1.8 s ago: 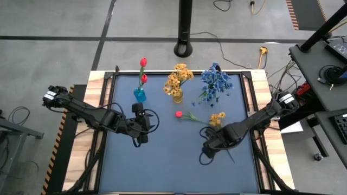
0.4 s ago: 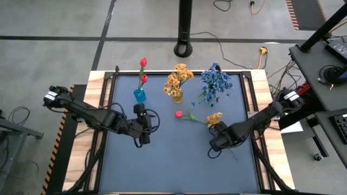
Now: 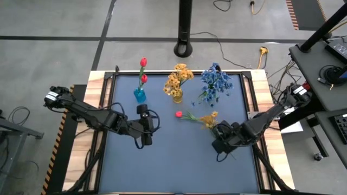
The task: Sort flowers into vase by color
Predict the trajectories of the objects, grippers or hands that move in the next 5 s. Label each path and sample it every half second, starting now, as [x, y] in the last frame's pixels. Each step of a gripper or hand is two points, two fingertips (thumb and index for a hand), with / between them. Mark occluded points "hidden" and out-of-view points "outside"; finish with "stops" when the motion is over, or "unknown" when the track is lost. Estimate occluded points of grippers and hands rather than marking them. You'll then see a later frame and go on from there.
yellow flower sprig: [215, 131] [190, 134] [184, 136] [180, 137] [181, 134] [180, 120] [179, 100] [178, 87] [177, 85] [176, 83] [177, 82]
robot's left gripper: [159, 118]/[160, 127] [165, 128]/[164, 137] [179, 133]/[177, 143] [181, 137]/[180, 141] [180, 137]/[180, 137] [179, 126]/[179, 127] [180, 106]/[180, 106] [176, 88]/[177, 88] [175, 87]/[175, 87] stops
robot's right gripper: [218, 139]/[218, 139] [194, 144]/[194, 144] [180, 140]/[180, 139] [179, 138]/[179, 138] [180, 138]/[181, 132] [188, 133]/[190, 123] stops

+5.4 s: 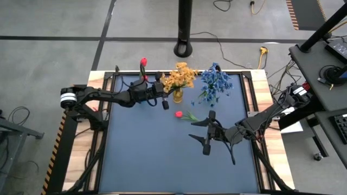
yellow flower sprig: [178, 82] [178, 83] [177, 81] [173, 77] [171, 76] [171, 76] [170, 76] [169, 76] [167, 77] [168, 79] [170, 80]
yellow vase with yellow flowers: [179, 82] [179, 76] [179, 75] stops
robot's left gripper: [179, 87]/[179, 87] [177, 85]/[177, 85] [177, 85]/[177, 85] [175, 81]/[175, 82] [174, 80]/[174, 80] [174, 80]/[174, 81] [172, 81]/[172, 81] [171, 83]/[171, 83] [165, 84]/[165, 84] stops
robot's right gripper: [189, 134]/[191, 124] [189, 134]/[191, 124] [189, 134]/[191, 124] [189, 134]/[191, 124] [189, 134]/[191, 124] [182, 133]/[186, 125] [178, 126]/[183, 119] [175, 116]/[180, 111] [178, 118]/[183, 113] [179, 114]/[185, 108] [176, 106]/[182, 101]

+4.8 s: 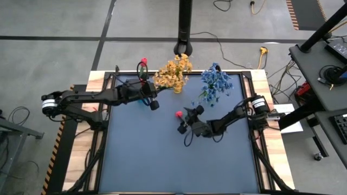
robot's left gripper: [165, 88]/[165, 88] [165, 84]/[165, 84] [163, 80]/[163, 80] stops
robot's right gripper: [177, 114]/[183, 108] [172, 103]/[178, 98] [167, 97]/[175, 93] [169, 91]/[179, 88] [170, 87]/[180, 84] [171, 85]/[180, 82] [171, 83]/[181, 81] [170, 81]/[180, 79] [170, 79]/[180, 77] stops

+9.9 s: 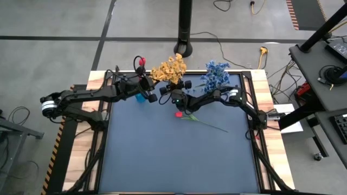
human hand: outside outside outside outside outside outside outside outside outside [21, 184]/[29, 184] [37, 132]/[43, 134]
robot's right gripper: [170, 78]/[174, 77] [170, 78]/[175, 77] [170, 77]/[175, 76] [170, 78]/[174, 77] [169, 80]/[173, 78] [169, 82]/[174, 80] [169, 85]/[174, 83] [169, 86]/[174, 84] [169, 87]/[176, 84] [169, 88]/[177, 84] [169, 91]/[177, 86]

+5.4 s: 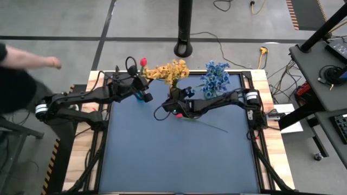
yellow flower sprig: [159, 75] [156, 76] [152, 80] [163, 86] [171, 87] [172, 84] stops
human hand: [59, 63]/[60, 68] [40, 44]/[38, 50] outside outside outside outside outside outside outside outside outside
robot's left gripper: [154, 78]/[154, 78] [154, 80]/[154, 80] [155, 81]/[155, 81] [160, 94]/[160, 94] [170, 88]/[170, 88] [170, 86]/[170, 86] [169, 85]/[169, 85] [169, 85]/[169, 85] [169, 85]/[169, 85] [169, 85]/[169, 85] [169, 88]/[169, 88]
robot's right gripper: [168, 93]/[177, 88] [169, 101]/[177, 95] [172, 111]/[178, 104] [176, 114]/[182, 108] [174, 105]/[181, 99] [173, 99]/[180, 94] [173, 94]/[183, 89] [172, 96]/[181, 91] [168, 93]/[178, 88] stops

